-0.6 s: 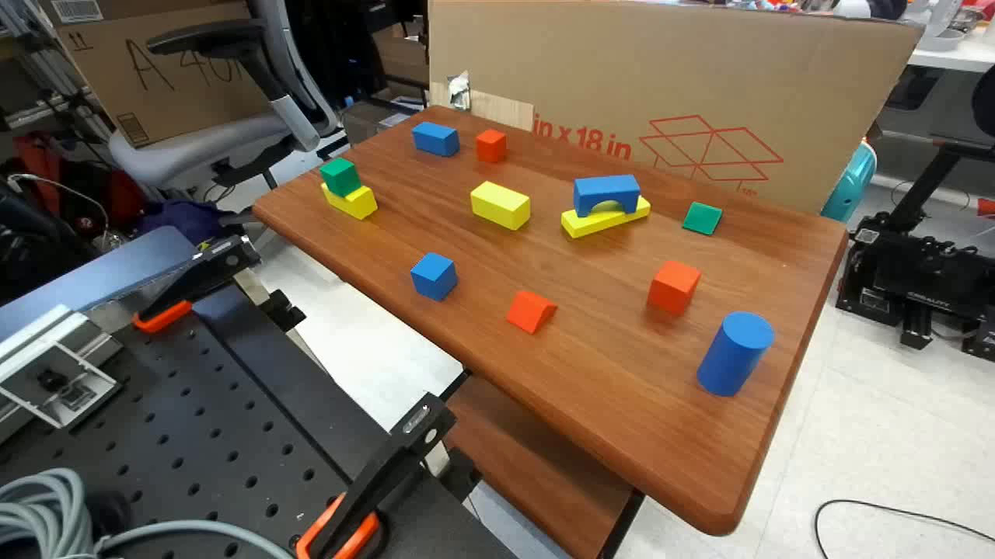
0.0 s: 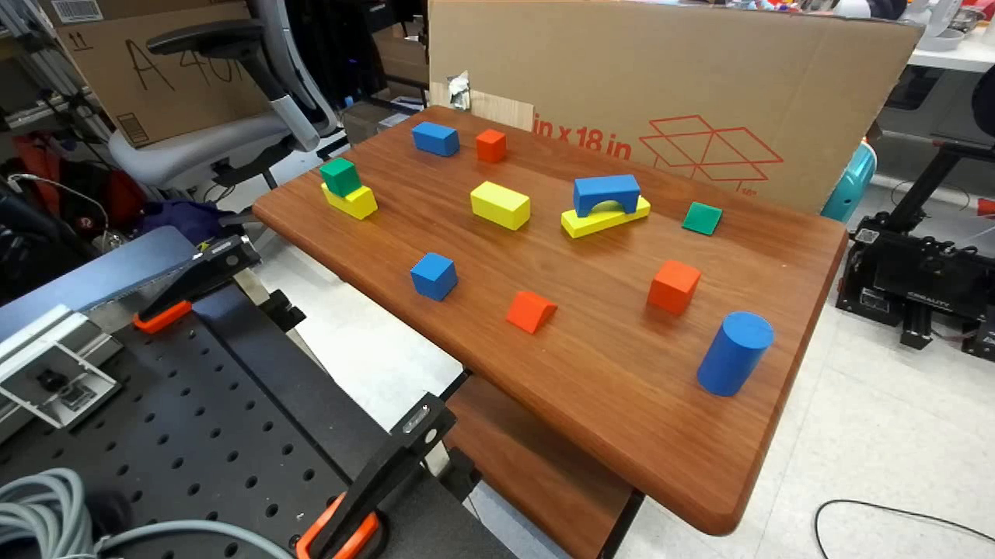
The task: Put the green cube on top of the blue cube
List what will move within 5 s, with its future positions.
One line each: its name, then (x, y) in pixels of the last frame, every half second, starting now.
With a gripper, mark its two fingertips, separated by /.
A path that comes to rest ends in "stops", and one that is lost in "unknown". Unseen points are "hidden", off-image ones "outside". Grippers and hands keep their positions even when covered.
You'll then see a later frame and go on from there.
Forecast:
green cube: (340, 177) (340, 177) (340, 177) (340, 177) (340, 177) (340, 177) (339, 177) (338, 177) (334, 168) (336, 168) (331, 152)
gripper: outside outside (268, 84)/(197, 95) (344, 152)/(285, 149) (368, 177)/(317, 158) (366, 183)/(317, 159) (367, 190)/(317, 167) (360, 202)/(327, 188) (351, 189)/(332, 181) (353, 189)/(333, 182) (344, 176)/(324, 170)

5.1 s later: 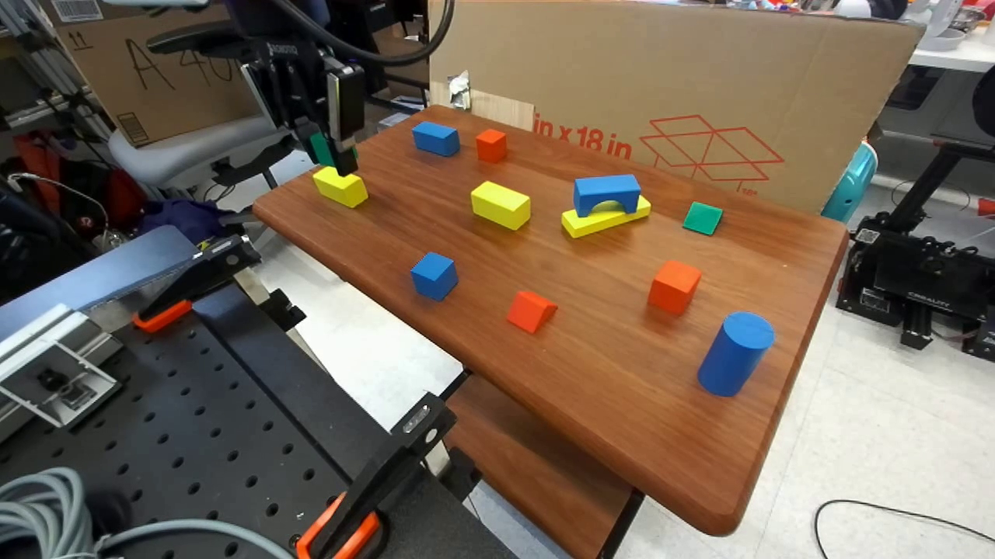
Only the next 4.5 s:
green cube: (330, 148) (347, 179) (364, 211) (382, 237) (405, 245) (426, 252) stops
gripper: (347, 173)/(326, 167) (376, 202)/(354, 193) (396, 249)/(372, 236) (392, 271)/(367, 258) (432, 283)/(403, 271) (447, 281)/(418, 269) (447, 294)/(421, 281) (446, 278)/(421, 264) (445, 277)/(421, 264) (450, 272)/(409, 250)

